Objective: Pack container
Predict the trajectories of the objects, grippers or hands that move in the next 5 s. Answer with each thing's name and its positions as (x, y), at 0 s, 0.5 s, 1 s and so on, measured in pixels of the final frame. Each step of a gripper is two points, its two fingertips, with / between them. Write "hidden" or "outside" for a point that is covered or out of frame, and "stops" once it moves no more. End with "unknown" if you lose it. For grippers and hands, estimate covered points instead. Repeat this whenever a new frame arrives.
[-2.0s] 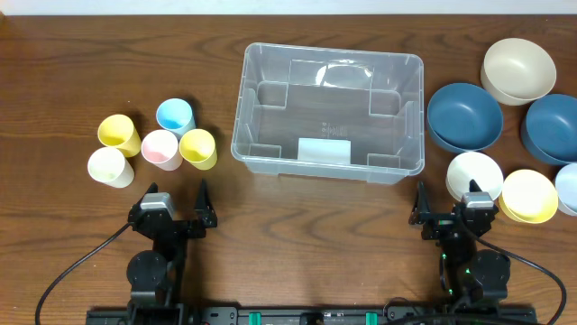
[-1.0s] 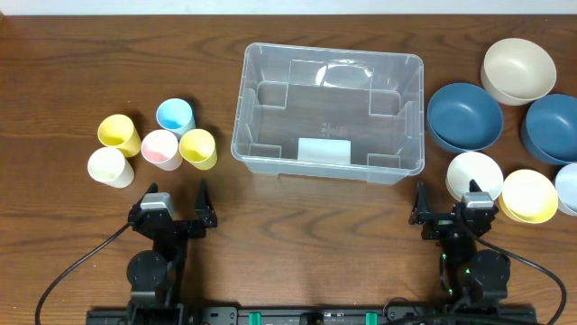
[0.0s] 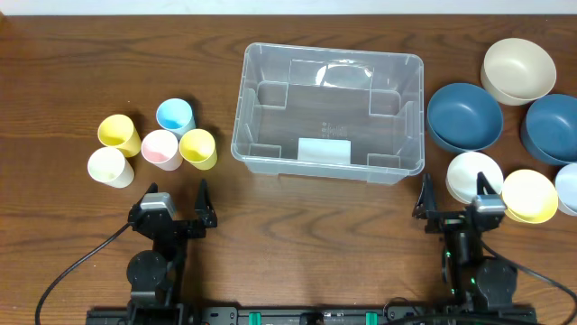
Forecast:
large dark blue bowl: (464, 117) (464, 117) (464, 117) (464, 117) (464, 117) (464, 117) (464, 117) (464, 117) (472, 113) (490, 69) (443, 77)
robot's right gripper: (426, 172)/(477, 171) (438, 172)/(503, 157) (402, 101)/(453, 80) (504, 100)/(532, 137) (490, 109)/(513, 146) (483, 110)/(507, 146) (479, 121)/(502, 154) (487, 134)/(494, 145) (495, 142)/(495, 142) (512, 93)/(512, 93) (454, 40)/(454, 40)

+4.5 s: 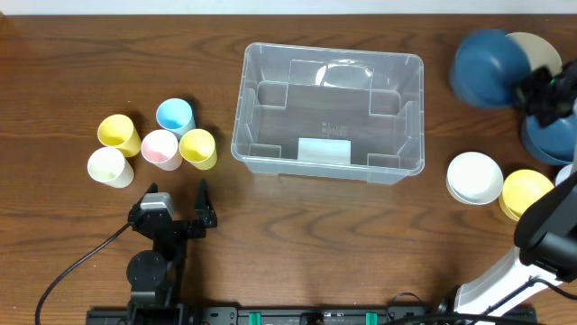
large dark blue bowl: (490, 69) (443, 77) (396, 85) (363, 94) (371, 101) (369, 106) stops
robot's right gripper: (512, 93)/(512, 93) (454, 40)/(454, 40) (386, 75)/(386, 75) (401, 100)/(402, 100) (404, 100)/(408, 101) (394, 90)/(407, 94) (387, 45)/(429, 55) (540, 64)/outside (513, 114)/(548, 146) (517, 119)/(557, 145) (500, 135)/(541, 151)

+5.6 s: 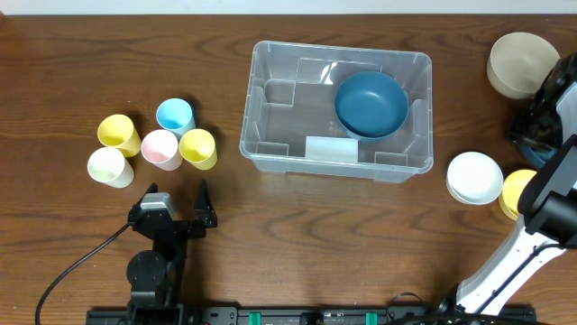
clear plastic bin: (337, 111) (337, 111) (337, 111) (337, 111) (352, 109) stops
large dark blue bowl: (371, 107) (371, 107) (371, 107) (371, 107) (387, 106) stops
large dark blue bowl: (554, 135) (536, 93) (518, 51) (417, 43) (405, 82) (402, 86) (397, 93) (392, 99) (392, 100) (390, 101) (388, 103)
small yellow bowl: (528, 196) hidden hidden (523, 209) stops
robot's right gripper: (519, 142)/(532, 147) (543, 112)/(543, 112) (478, 26)/(478, 26) (378, 51)/(378, 51) (370, 87)/(370, 87) (363, 89)/(363, 89) (359, 93)/(367, 92) (354, 94)/(372, 91) (363, 93)/(363, 93) (357, 112)/(357, 112) (348, 89)/(376, 85)

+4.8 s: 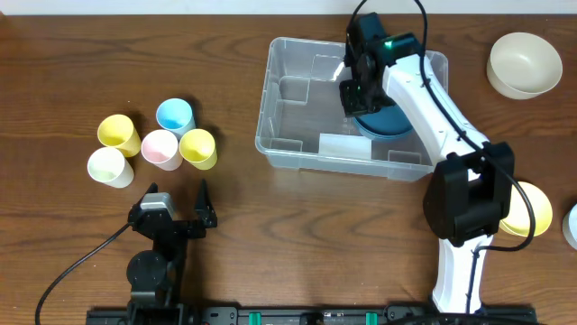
large beige bowl: (525, 66) (525, 66) (525, 66) (525, 66) (524, 67) (517, 73) (498, 74) (471, 38) (426, 43) (385, 85) (389, 93)
robot's right gripper: (356, 108)/(358, 108) (405, 40)/(455, 45) (507, 51)/(542, 80) (520, 75)/(550, 107) (529, 77)/(554, 112) (518, 94)/(536, 119) (524, 110)/(524, 110) outside (437, 66)/(437, 66) (419, 96)/(419, 96) (414, 89)/(442, 101)

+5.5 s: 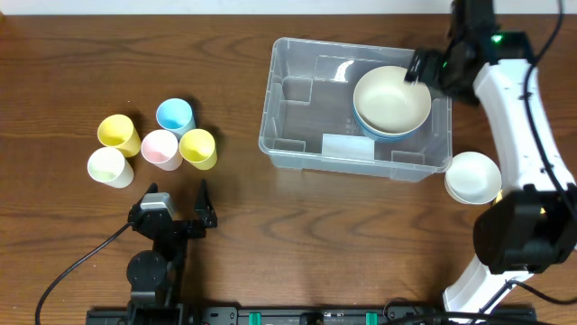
small white bowl: (472, 178) (472, 178) (472, 178) (472, 178) (472, 178) (473, 179) (475, 184) (478, 189) (484, 179) (503, 136) (491, 64)
small yellow bowl: (523, 209) (523, 209) (523, 209) (523, 209) (523, 209) (524, 210) (527, 211) (530, 213) (534, 214) stops
robot's right gripper: (414, 70)/(458, 87) (507, 88)/(556, 124) (484, 123)/(516, 159) (467, 141)/(488, 179) (466, 140)/(482, 179) (463, 148)/(479, 187) (465, 157)/(476, 185) (469, 165)/(473, 175) (478, 164)/(478, 164) (498, 110)/(498, 110) (469, 24)/(469, 24)

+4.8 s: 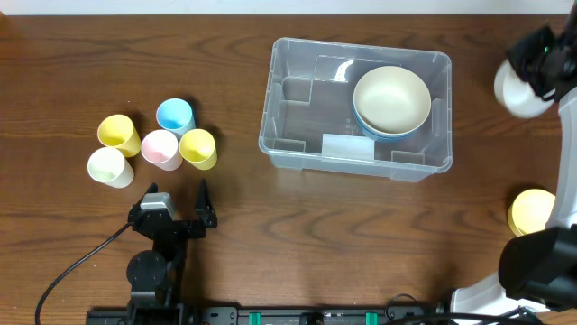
small white bowl: (524, 88) (411, 46) hidden hidden hidden (311, 108) stops
small yellow bowl: (537, 216) (537, 216) (537, 216) (537, 216) (537, 216) (537, 216) (537, 216) (537, 216) (537, 216) (544, 188) (551, 160)
robot's right gripper: (514, 50)/(514, 50) (371, 46)/(371, 46) (307, 95)/(307, 95) (291, 105)/(296, 102) (287, 108)/(323, 93) (432, 76)/(483, 98) (505, 114)/(539, 152) (509, 150)/(535, 188) (504, 175)/(526, 212) (503, 188)/(515, 209) (508, 197)/(508, 197)

